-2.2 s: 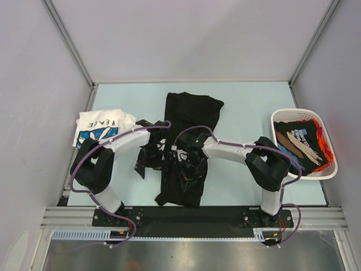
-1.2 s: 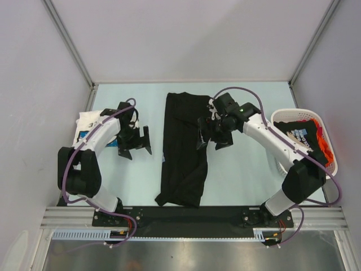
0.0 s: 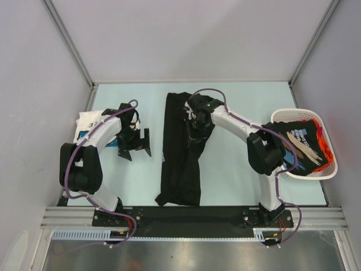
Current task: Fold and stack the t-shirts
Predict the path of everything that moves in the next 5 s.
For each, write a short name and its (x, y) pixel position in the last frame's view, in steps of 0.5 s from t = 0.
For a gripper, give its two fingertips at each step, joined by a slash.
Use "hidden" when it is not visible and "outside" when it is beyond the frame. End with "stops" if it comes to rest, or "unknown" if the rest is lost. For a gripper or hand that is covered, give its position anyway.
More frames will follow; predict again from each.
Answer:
black t-shirt: (186, 145) (186, 145) (186, 145) (186, 145) (186, 145) (186, 146) (188, 142) (190, 140) stops
robot's left gripper: (132, 160)/(150, 155) (133, 158)/(151, 154) (149, 128)/(164, 122) (162, 113)/(174, 105) (168, 111)/(178, 101) (169, 109)/(178, 99) (166, 103)/(176, 92) (166, 106)/(176, 95) (190, 116)/(200, 109) (185, 144)/(197, 142) (190, 137)/(201, 136)
robot's right gripper: (188, 147)/(188, 147) (179, 164)/(194, 161) (208, 124)/(226, 127) (207, 112)/(222, 117) (206, 104)/(216, 108) (210, 104)/(213, 105) (213, 99)/(213, 99) (214, 90)/(221, 94) (227, 82)/(240, 90) (218, 123)/(231, 131) (217, 121)/(231, 129)

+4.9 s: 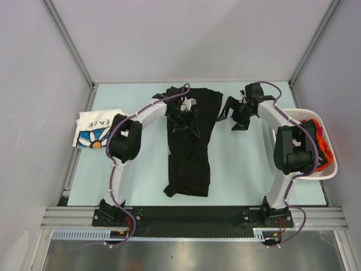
robot's left gripper: (189, 138)/(200, 137) (196, 139)/(205, 138) (199, 141)/(199, 141) (186, 141)/(198, 138) (178, 108)/(189, 103) (182, 102)/(192, 93) (178, 100)/(189, 91) (180, 106)/(189, 98) (189, 105)/(189, 105) (186, 106)/(197, 100) (189, 98)/(198, 92)
robot's right gripper: (217, 121)/(231, 129) (216, 123)/(230, 131) (214, 125)/(227, 133) (208, 123)/(221, 131) (208, 122)/(221, 129) (213, 121)/(226, 129) (215, 121)/(228, 129) (217, 121)/(230, 129) (219, 120)/(231, 129) (219, 122)/(231, 131) (219, 123)/(231, 132)

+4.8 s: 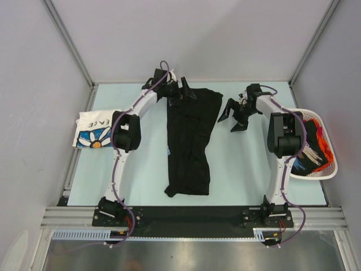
robot's left gripper: (185, 104)/(196, 97) (190, 102)/(198, 97) (198, 113)/(198, 113) (189, 113)/(200, 107) (186, 101)/(195, 95) (189, 106)/(190, 105) (189, 106)/(189, 106) (180, 87)/(180, 87) (166, 79)/(166, 79) (160, 97)/(168, 87) (177, 108)/(188, 102)
robot's right gripper: (219, 122)/(231, 131) (219, 123)/(231, 132) (221, 123)/(232, 132) (220, 123)/(232, 132) (220, 122)/(231, 131) (220, 121)/(231, 131) (220, 121)/(231, 131) (218, 122)/(229, 132) (217, 123)/(228, 133) (217, 123)/(228, 133) (213, 135)/(226, 143)

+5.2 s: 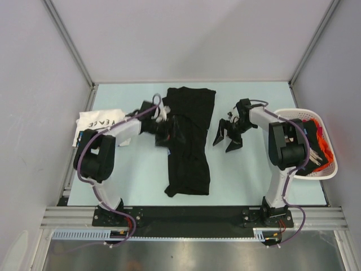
robot's left gripper: (172, 147)/(185, 141) (156, 183)/(170, 176) (167, 189)/(180, 180) (177, 185)/(177, 185) (171, 185)/(171, 185) (164, 193)/(179, 184) (162, 197)/(177, 188) (161, 193)/(177, 186) stops
robot's right gripper: (214, 145)/(226, 151) (216, 177)/(226, 184) (205, 181)/(212, 187) (206, 172)/(206, 172) (213, 180)/(213, 180) (210, 185)/(224, 191) (213, 183)/(224, 191) (210, 168)/(223, 176) (197, 183)/(215, 176) (197, 187)/(211, 179) (196, 190)/(200, 187)

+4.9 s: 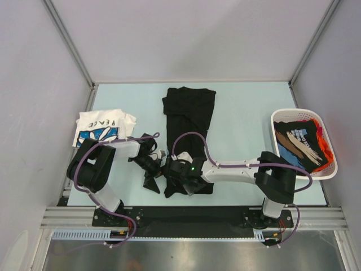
black t-shirt: (189, 140) (188, 141) (189, 143) (189, 143) (189, 143) (189, 143) (189, 143) (189, 143) (189, 141) (190, 134) (191, 127)
robot's left gripper: (160, 192)/(175, 184) (160, 192)/(175, 184) (160, 192)/(175, 184) (158, 192)/(173, 184) (159, 193)/(173, 183) (166, 192)/(179, 183) (171, 192)/(176, 189) (173, 191)/(173, 191) (170, 185)/(170, 185) (179, 161)/(179, 161) (175, 149)/(175, 149)
robot's right gripper: (193, 190)/(203, 183) (198, 191)/(198, 191) (198, 198)/(201, 195) (213, 177)/(228, 176) (219, 182)/(229, 189) (210, 183)/(218, 191) (208, 184)/(214, 190) (207, 192)/(207, 192) (214, 190)/(214, 190) (209, 166)/(209, 166) (204, 142)/(204, 142)

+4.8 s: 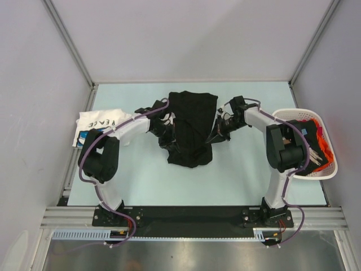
robot's left gripper: (179, 152)/(179, 152) (175, 139)/(175, 139) (166, 141)/(181, 135) (167, 131)/(167, 131) (172, 152)/(172, 152) (179, 137)/(179, 137) (170, 110)/(170, 110) (155, 162)/(170, 155) (167, 154)/(178, 149) (173, 152)/(173, 152) (169, 153)/(169, 153)
robot's right gripper: (206, 144)/(206, 144) (203, 140)/(203, 140) (200, 128)/(206, 132) (211, 116)/(211, 116) (209, 125)/(209, 125) (210, 125)/(210, 125) (212, 135)/(212, 135) (212, 150)/(215, 153) (204, 149)/(207, 153) (205, 147)/(205, 147) (217, 156)/(217, 156)

